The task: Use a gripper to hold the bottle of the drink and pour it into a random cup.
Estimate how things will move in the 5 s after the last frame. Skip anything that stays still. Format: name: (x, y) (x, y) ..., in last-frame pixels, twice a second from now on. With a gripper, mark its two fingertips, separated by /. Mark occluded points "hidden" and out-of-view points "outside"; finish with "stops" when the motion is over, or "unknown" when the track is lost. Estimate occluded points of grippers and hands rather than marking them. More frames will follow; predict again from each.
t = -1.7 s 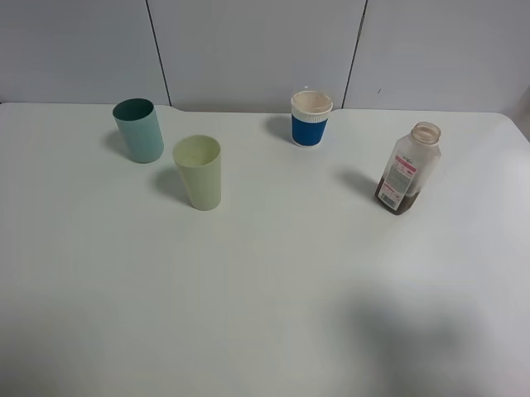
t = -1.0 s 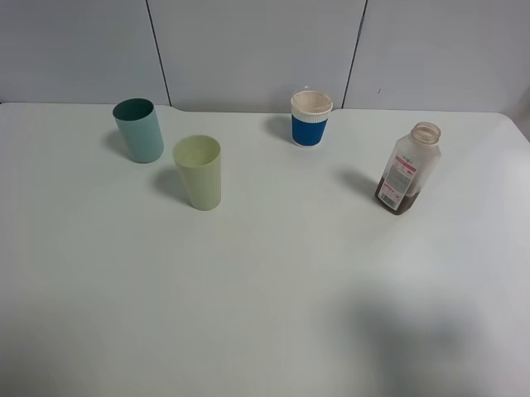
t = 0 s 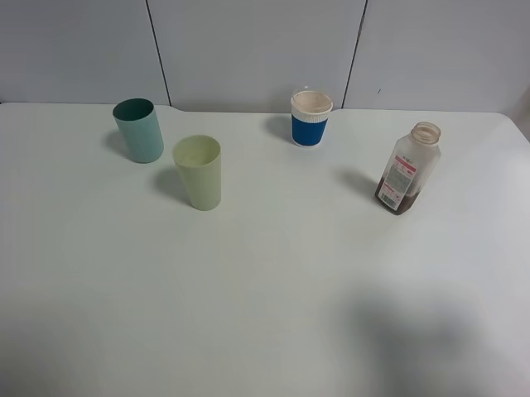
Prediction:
black robot gripper: outside outside outside outside outside outside outside outside (461, 166)/(480, 137) (428, 175)/(445, 148) (416, 198)/(439, 183)

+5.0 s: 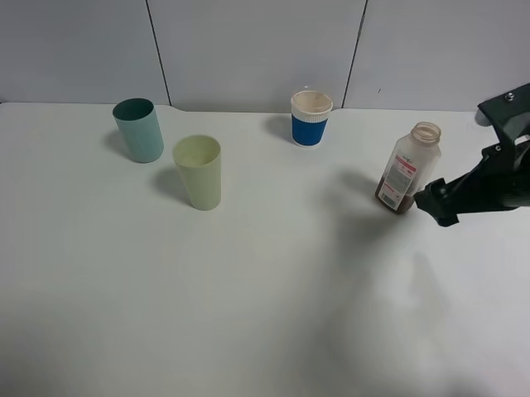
clear plastic drink bottle: (408, 169) (408, 169) (408, 169) (408, 169) (408, 169) (408, 169) (408, 169) (407, 169) (403, 170) (396, 173) (399, 173)
black robot gripper: (416, 198)/(439, 183) (412, 204)/(435, 192) (407, 210)/(430, 202) (405, 213)/(428, 207) (404, 213)/(429, 208) (402, 202)/(427, 199) (393, 180)/(425, 180) (375, 184)/(420, 176) (365, 199)/(411, 182) (374, 189)/(405, 182) (375, 185)/(400, 187)

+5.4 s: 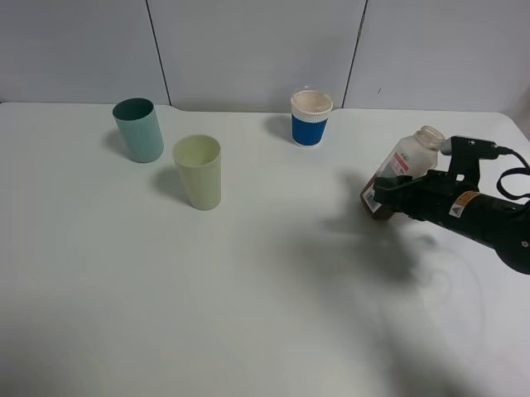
clear plastic drink bottle: (401, 174) (396, 151) (338, 105) (311, 102) (301, 91) (293, 73) (287, 73) (273, 75) (265, 74) stops
black robot gripper: (376, 183)/(398, 190) (370, 164)/(394, 169) (307, 126)/(341, 114) (279, 111)/(316, 112) (272, 87)/(302, 105) (266, 68)/(290, 90) (259, 65)/(283, 87) (249, 65)/(269, 88) (244, 73)/(262, 88) (235, 71)/(252, 88) (238, 68)/(253, 88)

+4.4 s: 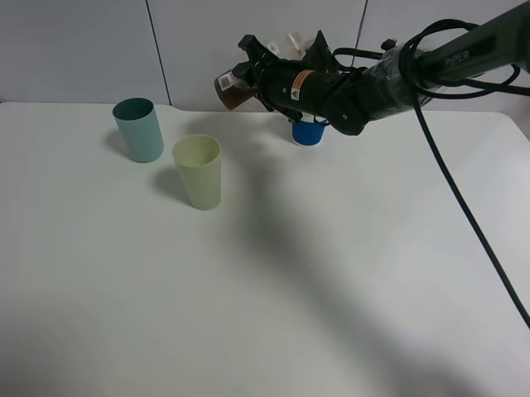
clear plastic drink bottle: (258, 74) (262, 74) (265, 74) (267, 73) (266, 70) (266, 68) (265, 62) (264, 60) (264, 56) (266, 48) (269, 39)
black robot gripper: (234, 71)/(252, 88) (237, 69)/(252, 88) (240, 66)/(253, 87) (241, 63)/(253, 86) (241, 60)/(252, 85) (240, 56)/(251, 82) (240, 49)/(250, 77) (240, 46)/(249, 75) (240, 41)/(249, 70) (241, 33)/(250, 62) (246, 22)/(253, 54)

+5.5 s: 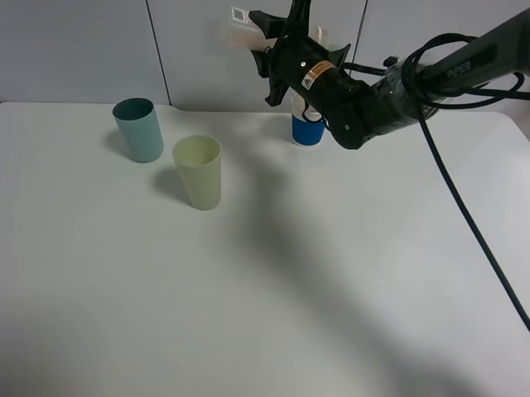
clear plastic drink bottle: (272, 32) (277, 20) (285, 11) (284, 9) (278, 11) (272, 13) (278, 19) (284, 32) (288, 67) (287, 104) (282, 127)
black robot gripper: (250, 15)/(254, 47) (254, 2)/(258, 34) (268, 1)/(265, 23) (267, 2)/(269, 22) (258, 4)/(271, 27) (249, 7)/(273, 32) (255, 23)/(287, 32) (261, 45)/(298, 42) (266, 83)/(302, 79) (267, 120)/(301, 116) (265, 142)/(297, 137)

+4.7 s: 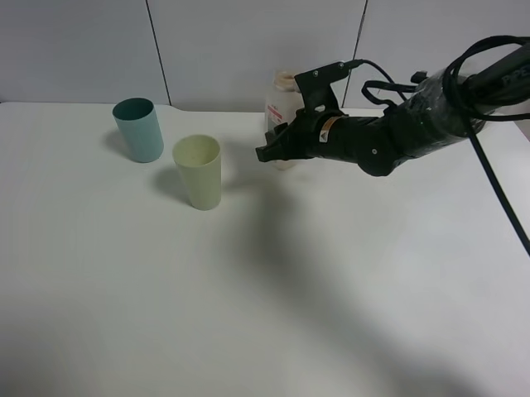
clear plastic drink bottle: (284, 121) (281, 131) (278, 139) stops
black robot gripper: (266, 136)/(299, 131) (264, 146)/(296, 141) (263, 155)/(294, 149) (254, 159)/(300, 148) (248, 163)/(305, 147) (252, 105)/(308, 91) (258, 35)/(312, 23) outside outside outside outside

